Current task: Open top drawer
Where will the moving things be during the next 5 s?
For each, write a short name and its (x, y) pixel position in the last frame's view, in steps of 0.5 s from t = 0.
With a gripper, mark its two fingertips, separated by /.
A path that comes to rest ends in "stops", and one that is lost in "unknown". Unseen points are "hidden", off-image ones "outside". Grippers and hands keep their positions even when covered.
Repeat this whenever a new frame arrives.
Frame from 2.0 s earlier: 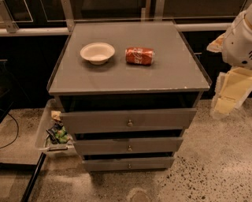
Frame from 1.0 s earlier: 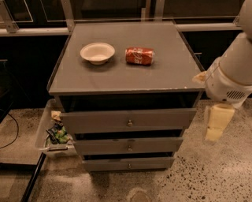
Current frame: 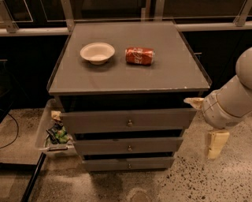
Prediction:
robot gripper with yellow fingers: (184, 101)/(211, 158) (182, 101)/(204, 155) (179, 101)/(197, 153) (174, 103)/(189, 150) (170, 103)/(183, 149) (167, 101)/(178, 148) (160, 99)/(170, 144) (158, 100)/(168, 144) (157, 99)/(166, 142) (156, 104)/(161, 133) (157, 110)/(159, 129)

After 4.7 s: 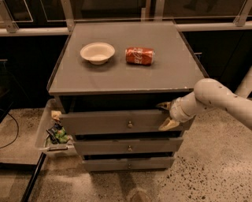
gray wooden drawer with knob: (127, 96) (127, 100) (128, 100) (128, 99) (128, 101) (128, 104) (128, 106) (128, 108) (128, 109) (128, 110) (129, 113)
robot gripper with yellow fingers: (156, 106)/(159, 129) (157, 112)/(159, 129) (158, 113)/(159, 128) (158, 112)/(159, 127) (161, 114)/(163, 130) (165, 117)/(167, 134) (166, 119)/(168, 135) (167, 121)/(169, 136) (167, 122)/(169, 141) (167, 124)/(170, 146) (169, 127)/(171, 143)

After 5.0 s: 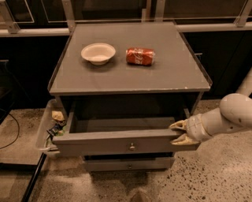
gray wooden drawer with knob: (129, 113) (128, 115) (128, 116) (128, 116) (129, 118) (129, 121) (129, 124) (129, 125) (129, 128) stops
robot gripper with yellow fingers: (169, 127)/(171, 143) (170, 130)/(171, 146) (170, 131)/(172, 146) (170, 131)/(172, 146) (171, 134)/(173, 149) (173, 137)/(175, 153) (174, 140)/(177, 156) (175, 142)/(178, 158) (176, 145)/(179, 162) (177, 148)/(181, 166) (177, 148)/(180, 165)

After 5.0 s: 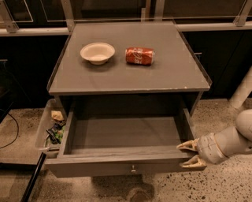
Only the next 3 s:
robot gripper with yellow fingers: (177, 148)/(180, 165) (177, 148)/(181, 166) (178, 149)/(186, 176) (174, 135)/(195, 183) (173, 118)/(200, 172) (173, 97)/(204, 152) (173, 77)/(207, 132)

